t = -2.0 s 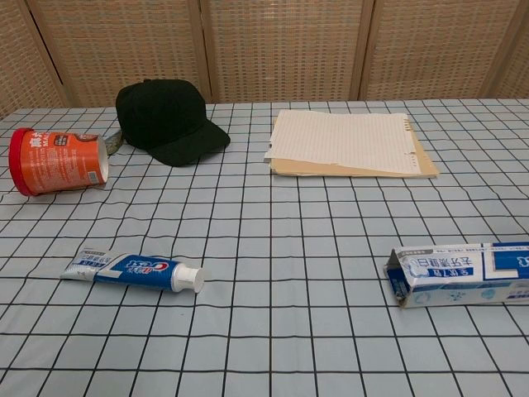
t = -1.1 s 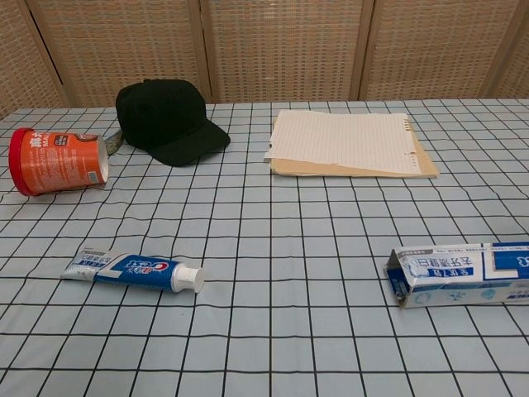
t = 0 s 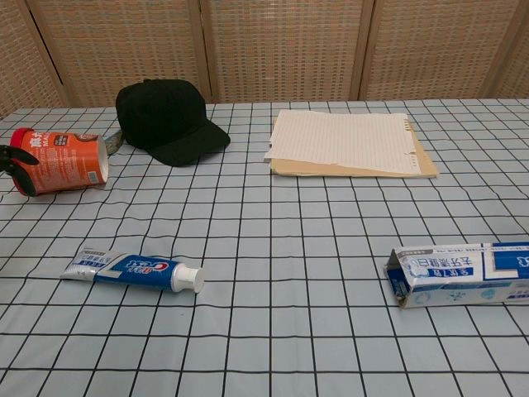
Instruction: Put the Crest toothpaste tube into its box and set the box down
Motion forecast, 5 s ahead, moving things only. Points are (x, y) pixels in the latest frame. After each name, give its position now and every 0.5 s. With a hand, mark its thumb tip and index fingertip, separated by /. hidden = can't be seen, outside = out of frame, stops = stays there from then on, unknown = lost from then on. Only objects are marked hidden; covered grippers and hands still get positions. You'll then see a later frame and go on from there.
Crest toothpaste tube: (134, 271) (134, 271) (134, 271) (134, 271) (133, 272) (133, 248) (107, 210) (79, 178) (71, 175) (70, 163) (85, 131)
blue and white toothpaste box: (486, 274) (486, 274) (486, 274) (486, 274) (486, 274) (486, 274) (486, 274) (486, 274) (486, 275) (483, 274) (460, 243)
left robot hand: (0, 236)/(34, 195) (52, 259)/(86, 218) (83, 275)/(118, 232) (99, 283)/(133, 241) (109, 288)/(133, 254) (119, 261)/(130, 233) (94, 222)/(101, 196) (68, 192)/(72, 166) (64, 189)/(66, 164) (66, 178)/(68, 152) (79, 146)/(79, 118)
right robot hand: outside outside outside outside outside outside outside (527, 281)/(494, 198) (518, 298)/(475, 221) (497, 295)/(484, 246) (468, 265)/(464, 218)

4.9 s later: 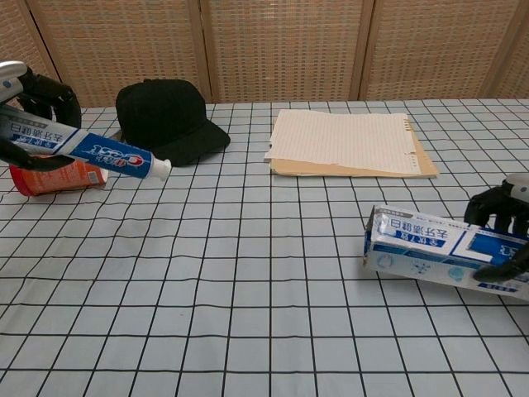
Crest toothpaste tube: (80, 145) (103, 74) (142, 20) (182, 7) (222, 2) (239, 10) (266, 16) (312, 24) hidden hidden hidden
blue and white toothpaste box: (465, 254) (441, 200) (412, 153) (401, 119) (398, 123) (403, 119) (398, 113) (395, 97) (407, 79) (436, 97) (463, 175)
left robot hand: (74, 160)/(74, 132) (98, 90)/(96, 60) (132, 32)/(131, 0) (169, 15)/(168, 0) (204, 3)/(205, 0) (222, 18)/(224, 0) (254, 25)/(256, 0) (292, 18)/(292, 0) (288, 19)/(303, 0) (215, 66)/(253, 0) (119, 142)/(166, 46)
right robot hand: (474, 276)/(469, 229) (446, 218)/(444, 171) (414, 173)/(418, 130) (407, 143)/(415, 100) (404, 147)/(411, 103) (410, 144)/(417, 100) (407, 139)/(413, 93) (404, 124)/(412, 78) (414, 103)/(425, 61) (442, 118)/(452, 75) (471, 193)/(473, 149)

